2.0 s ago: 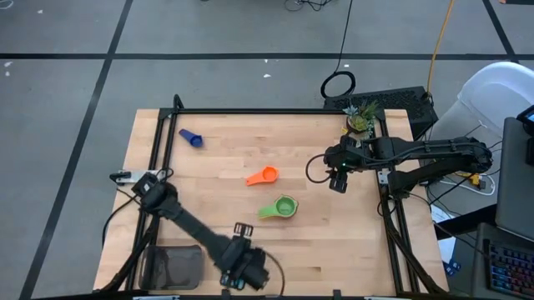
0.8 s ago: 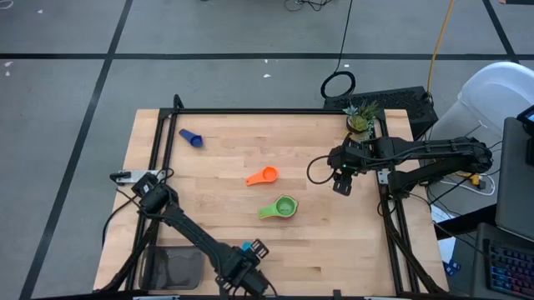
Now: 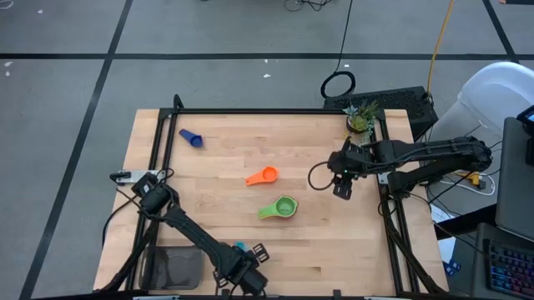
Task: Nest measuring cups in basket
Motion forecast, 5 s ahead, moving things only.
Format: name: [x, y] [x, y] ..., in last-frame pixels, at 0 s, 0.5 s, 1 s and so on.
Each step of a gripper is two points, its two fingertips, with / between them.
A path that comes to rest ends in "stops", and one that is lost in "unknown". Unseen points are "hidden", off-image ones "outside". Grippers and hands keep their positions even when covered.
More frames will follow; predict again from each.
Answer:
light blue measuring cup: [238, 257] [239, 244] hidden hidden [278, 205] [274, 207] [275, 209] [276, 211] stops
robot's left gripper: [250, 263]/[243, 268] [254, 250]/[253, 251] [259, 227]/[259, 227] [279, 209]/[280, 210] [291, 194]/[291, 195] [282, 193]/[282, 193] [280, 194]/[281, 195] [281, 199]/[281, 199] [282, 201]/[283, 202] [279, 199]/[283, 205] [269, 185]/[272, 191]
robot's right gripper: [331, 180]/[334, 170] [331, 180]/[334, 170] [330, 180]/[333, 170] [329, 180]/[332, 170] [329, 180]/[332, 169] [328, 180]/[330, 169] [325, 179]/[326, 168] [321, 179]/[322, 168] [321, 179]/[322, 168] [321, 179]/[322, 168] [321, 174]/[322, 163]

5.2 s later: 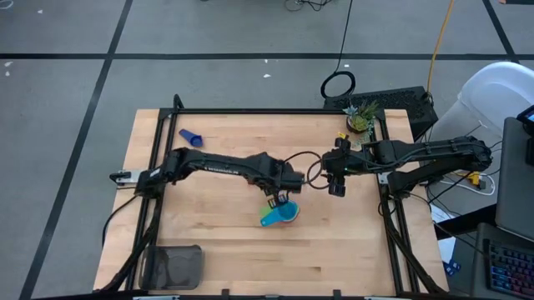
orange measuring cup: hidden [264, 176] [264, 176] [259, 174] hidden hidden hidden hidden [277, 213] stops
robot's left gripper: [269, 176]/[272, 182] [271, 174]/[274, 180] [272, 174]/[274, 179] [269, 179]/[270, 179] [277, 181]/[278, 181] [292, 197]/[292, 197] [293, 207]/[293, 207] [289, 214]/[290, 214] [291, 212]/[293, 215] [294, 213]/[295, 216] [293, 218]/[294, 222]

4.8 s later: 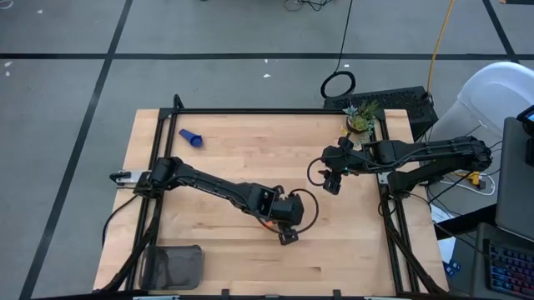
robot's left gripper: [293, 216]/[294, 219] [289, 226]/[290, 229] [281, 234]/[282, 238] [275, 240]/[275, 240] [275, 238]/[275, 238] [275, 235]/[275, 235] [275, 233]/[275, 233] [275, 233]/[275, 234] [275, 233]/[275, 233] [271, 225]/[271, 225] [269, 219]/[269, 219]
robot's right gripper: [318, 171]/[322, 161] [318, 166]/[323, 156] [318, 166]/[322, 156] [318, 166]/[322, 156] [304, 164]/[308, 154] [289, 180]/[290, 171] [275, 190]/[274, 179] [273, 197]/[272, 187] [276, 199]/[274, 192] [276, 201]/[275, 199] [276, 200]/[275, 199]

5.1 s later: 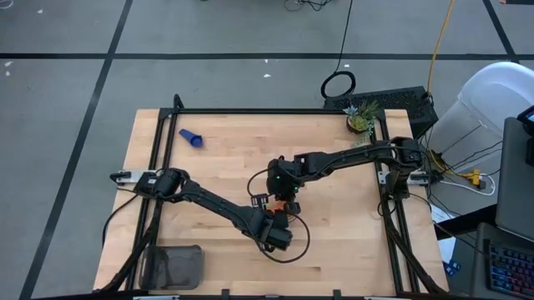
robot's left gripper: [269, 217]/[269, 217] [262, 220]/[262, 221] [241, 192]/[242, 193] [215, 168]/[217, 172] [204, 162]/[207, 172] [193, 152]/[199, 161] [196, 146]/[199, 155] [192, 142]/[196, 152] [195, 142]/[197, 151] [202, 154]/[203, 160] [209, 168]/[210, 168]
robot's right gripper: [276, 200]/[275, 199] [276, 200]/[275, 199] [277, 186]/[277, 185] [291, 172]/[290, 166] [313, 184]/[314, 171] [315, 189]/[314, 176] [316, 189]/[315, 177] [317, 193]/[315, 180] stops

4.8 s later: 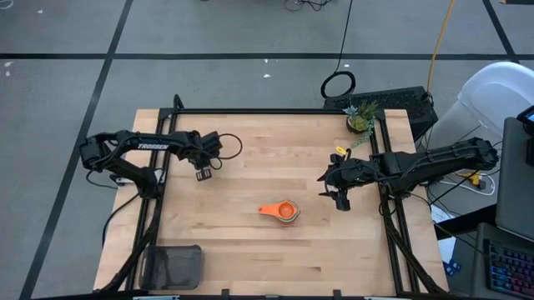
dark blue measuring cup: hidden hidden [253, 165] hidden hidden hidden hidden hidden [277, 210] stops
robot's left gripper: [204, 160]/[204, 162] [230, 171]/[230, 171] [269, 177]/[269, 177] [285, 200]/[286, 200] [287, 211]/[287, 212] [289, 215]/[289, 215] [290, 214]/[292, 216] [289, 211]/[293, 217] [266, 198]/[269, 206] [256, 184]/[260, 192] [225, 187]/[229, 197]
robot's right gripper: [319, 194]/[318, 181] [317, 191]/[316, 179] [316, 189]/[316, 177] [323, 190]/[323, 178] [324, 187]/[324, 174] [324, 187]/[324, 174] [324, 187]/[325, 174] [324, 187]/[325, 175] [323, 194]/[322, 182] [309, 207]/[306, 192] [300, 207]/[297, 192]

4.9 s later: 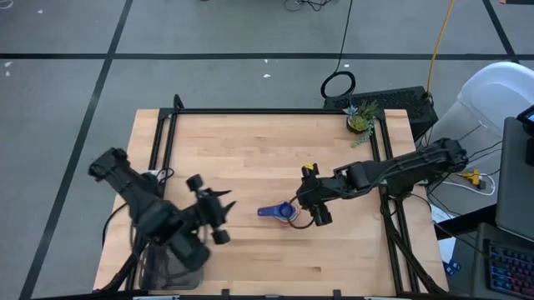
robot's left gripper: [233, 190]/[238, 199] [222, 191]/[225, 200] [218, 190]/[218, 200] [224, 190]/[222, 199] [224, 190]/[222, 199] [224, 188]/[222, 197] [218, 181]/[216, 190] [220, 181]/[219, 190] [248, 198]/[248, 206] [261, 200]/[261, 209] [267, 198]/[267, 209]
robot's right gripper: [302, 206]/[299, 191] [293, 204]/[290, 188] [278, 210]/[275, 195] [271, 218]/[269, 204] [266, 217]/[265, 203] [265, 211]/[266, 197] [262, 215]/[264, 201] [260, 210]/[261, 196] [284, 176]/[288, 161] [316, 179]/[321, 167] [323, 187]/[327, 174]

